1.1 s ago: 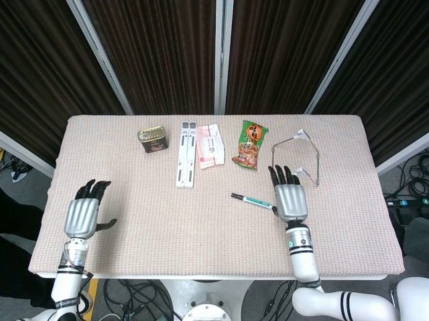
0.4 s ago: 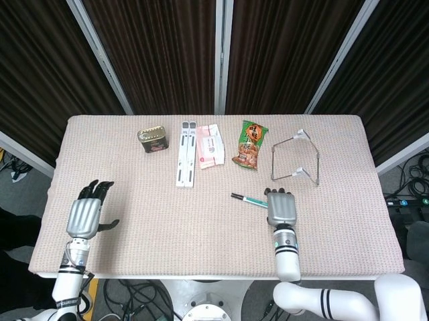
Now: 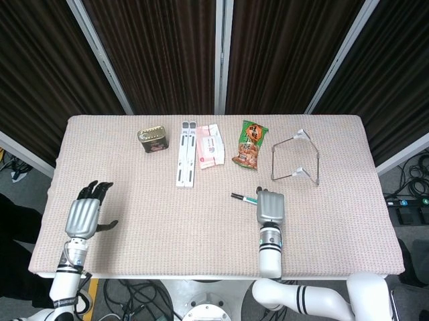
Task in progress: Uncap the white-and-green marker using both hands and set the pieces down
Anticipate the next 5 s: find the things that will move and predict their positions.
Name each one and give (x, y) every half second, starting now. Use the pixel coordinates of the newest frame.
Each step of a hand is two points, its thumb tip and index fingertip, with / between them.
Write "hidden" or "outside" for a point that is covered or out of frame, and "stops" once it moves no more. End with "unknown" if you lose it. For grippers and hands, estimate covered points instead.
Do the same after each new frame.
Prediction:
white-and-green marker: (254, 201) (254, 201) (254, 201) (252, 203) (252, 204) (252, 202) (247, 193) (230, 188) (209, 186) (202, 185) (198, 185)
black marker cap: (237, 197) (237, 197) (237, 196) (236, 196) (236, 196) (235, 196) (229, 190) (211, 190) (190, 187) (183, 185) (179, 185)
left robot hand: (117, 221)/(113, 183) (118, 221)/(114, 183) (118, 222)/(114, 184) (118, 223)/(113, 184) (118, 223)/(114, 185) (118, 222)/(114, 185) (123, 216)/(119, 177) (142, 200)/(139, 163) (159, 196)/(158, 174) (170, 192)/(169, 175) (175, 193)/(174, 177)
right robot hand: (261, 207)/(258, 190) (261, 206)/(260, 189) (259, 205)/(258, 190) (256, 206)/(255, 193) (255, 206)/(254, 193) (254, 205)/(253, 192) (250, 195)/(247, 181) (231, 191)/(226, 176) (209, 190)/(206, 175) (202, 189)/(200, 175) (199, 189)/(196, 175)

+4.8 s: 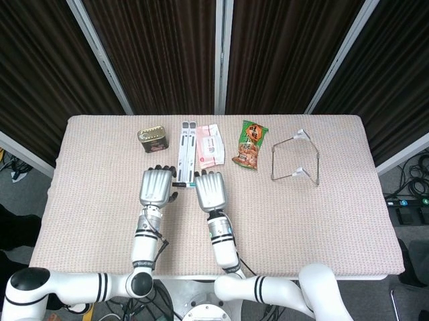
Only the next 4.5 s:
white-and-green marker: (198, 185) (198, 186) (198, 187) (198, 187) (199, 187) (210, 187) (236, 195) (246, 202) stops
black marker cap: (179, 185) (178, 186) (178, 186) (178, 186) (179, 186) (173, 184) (161, 193) (158, 202) (160, 207) (160, 207)
left robot hand: (176, 193)/(175, 176) (172, 192)/(171, 178) (172, 190)/(171, 180) (174, 189)/(174, 181) (176, 189)/(176, 181) (168, 186)/(168, 181) (156, 195)/(155, 190) (154, 207)/(152, 194) (147, 212)/(143, 189) (132, 209)/(125, 185)
right robot hand: (199, 189)/(196, 175) (198, 190)/(196, 175) (198, 190)/(195, 176) (198, 191)/(195, 176) (199, 190)/(196, 176) (208, 190)/(206, 175) (234, 198)/(232, 184) (247, 204)/(244, 189) (256, 207)/(253, 188) (270, 209)/(266, 186)

